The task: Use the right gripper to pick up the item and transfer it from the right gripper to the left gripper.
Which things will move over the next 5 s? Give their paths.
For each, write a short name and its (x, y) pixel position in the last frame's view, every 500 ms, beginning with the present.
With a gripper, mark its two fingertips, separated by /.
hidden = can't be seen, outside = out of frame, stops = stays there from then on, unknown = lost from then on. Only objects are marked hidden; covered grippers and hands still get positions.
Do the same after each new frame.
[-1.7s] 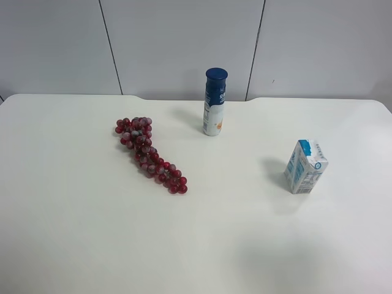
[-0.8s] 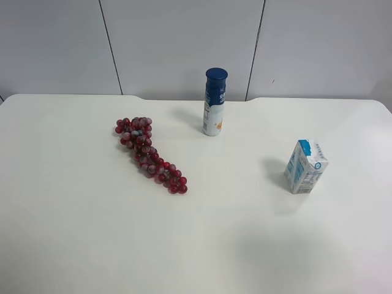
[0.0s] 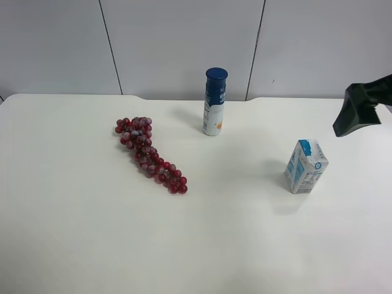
blue and white milk carton: (306, 167) (306, 167) (306, 167) (307, 166) (306, 152) (292, 130) (263, 125) (228, 119) (197, 116) (172, 117) (146, 119)
right gripper: (337, 135)/(342, 132) (321, 146)/(337, 143) (306, 156)/(332, 155) (299, 161)/(328, 159) (302, 146)/(327, 141) (291, 122)/(319, 118) (265, 117)/(293, 113) (236, 109)/(262, 107) (209, 105)/(235, 105) (182, 104)/(211, 107) (156, 103)/(188, 109)

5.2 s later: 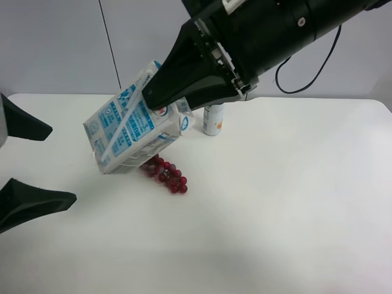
blue and white milk carton: (138, 119) (110, 119) (88, 114) (80, 105) (81, 104) (82, 103) (86, 101) (89, 104) (93, 108) stops
left gripper: (75, 200)/(51, 131) (72, 189)/(52, 117) (68, 185)/(48, 109) (66, 189)/(44, 110) (79, 183)/(55, 107) (99, 170)/(74, 102) (101, 158)/(76, 103) (99, 154)/(75, 106) (99, 156)/(76, 110) stops
right gripper: (148, 102)/(180, 110) (113, 97)/(149, 105) (87, 88)/(126, 98) (79, 79)/(120, 91) (79, 78)/(120, 89) (80, 77)/(121, 88) (83, 78)/(123, 89) (71, 71)/(128, 90) (51, 57)/(134, 90) (60, 75)/(143, 103) (81, 84)/(164, 107)

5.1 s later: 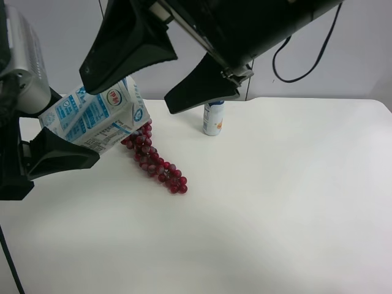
blue and white milk carton: (95, 111) (96, 111) (96, 112) (97, 112) (97, 112) (97, 112) (96, 108) (80, 79) (33, 75) (23, 102) (29, 128)
left gripper: (99, 157)/(77, 111) (99, 157)/(77, 111) (99, 157)/(77, 111) (99, 157)/(77, 111) (99, 157)/(77, 111) (99, 157)/(77, 111) (100, 152)/(78, 107) (92, 116)/(70, 88) (45, 102)/(29, 80) (35, 122)/(24, 104) (43, 139)/(34, 125)
right gripper: (85, 85)/(168, 107) (248, 115)/(360, 131) (373, 175)/(390, 190) outside outside outside outside outside outside outside outside

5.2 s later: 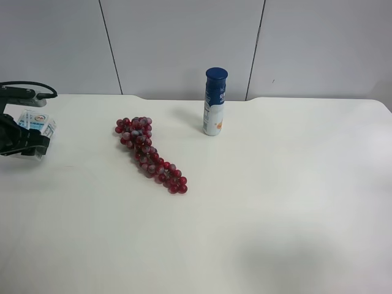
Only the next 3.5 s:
blue and white milk carton: (34, 135) (36, 144) (37, 149) stops
left gripper: (48, 143)/(39, 131) (53, 150)/(46, 136) (51, 145)/(44, 129) (46, 135)/(37, 117) outside outside outside outside

